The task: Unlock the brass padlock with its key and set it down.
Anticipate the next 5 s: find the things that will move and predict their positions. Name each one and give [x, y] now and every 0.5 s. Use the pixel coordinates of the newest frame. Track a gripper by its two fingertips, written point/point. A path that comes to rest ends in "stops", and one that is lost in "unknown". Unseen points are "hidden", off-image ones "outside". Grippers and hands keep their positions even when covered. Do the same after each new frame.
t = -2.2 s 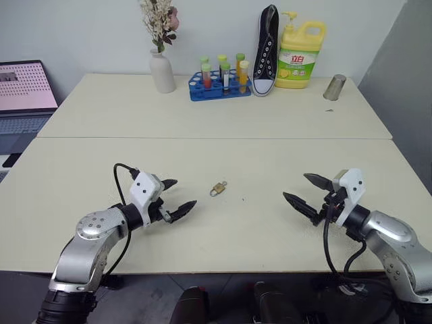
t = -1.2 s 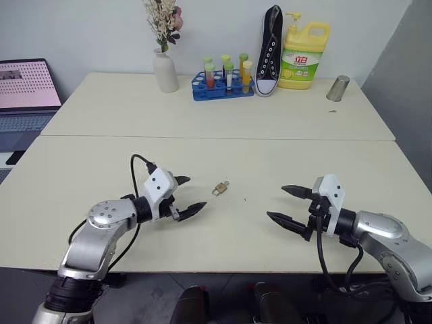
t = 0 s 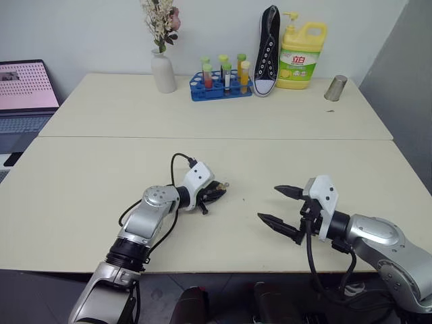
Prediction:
brass padlock: [219, 188] [227, 186] [235, 190] [239, 196] [241, 198] [241, 198] [241, 198] [241, 199] stops
small metal key: [226, 185] [238, 186] [247, 191] [250, 197] [252, 198] [252, 198] [252, 199] [252, 200] stops
left gripper: [220, 184]/[226, 190] [234, 180]/[235, 190] [244, 184]/[242, 194] [248, 190]/[245, 199] [249, 191]/[246, 201] [249, 192]/[246, 201] [249, 192]/[246, 202] [249, 192]/[246, 202] stops
right gripper: [274, 188]/[257, 214] [281, 189]/[264, 217] [272, 188]/[257, 214] [257, 188]/[247, 206] [251, 194]/[249, 200] [252, 195]/[249, 202] [254, 195]/[249, 206] [252, 197]/[249, 205] [250, 200]/[250, 202] [250, 201]/[249, 202] [250, 201]/[247, 206]

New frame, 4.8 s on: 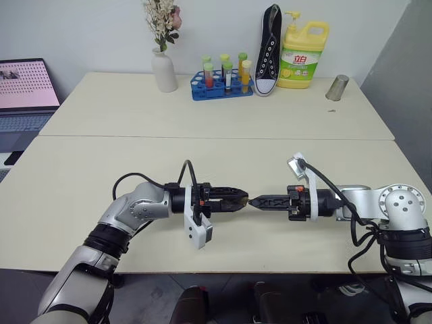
brass padlock: [240, 201] [240, 203] [241, 202] [241, 200] [241, 198] [246, 195] [252, 192] stops
left gripper: [248, 194]/[245, 205] [248, 197]/[244, 207] [248, 196]/[244, 207] [248, 194]/[244, 206] [248, 192]/[244, 205] [239, 178]/[240, 194] [231, 164]/[235, 183] [241, 182]/[240, 184] [240, 184]/[240, 188] [242, 186]/[242, 190] [245, 187]/[245, 190]
right gripper: [249, 201]/[248, 202] [252, 202]/[246, 211] [247, 200]/[243, 208] [243, 198]/[240, 204] [239, 196]/[238, 200] [245, 193]/[244, 198] [252, 190]/[250, 195] stops

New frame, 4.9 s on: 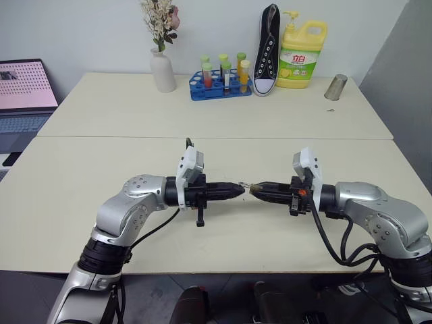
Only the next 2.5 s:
brass padlock: [252, 188] [252, 191] [251, 194] [249, 201] [245, 207] [244, 211]
left gripper: [244, 188]/[244, 191] [247, 183]/[246, 185] [233, 182]/[232, 184] [225, 192]/[225, 204] [223, 195]/[222, 224] [223, 196]/[221, 232]
right gripper: [252, 186]/[250, 192] [252, 190]/[250, 195] [251, 194]/[249, 199] [250, 202]/[247, 207] [246, 210]/[243, 214] [244, 215]/[242, 218]

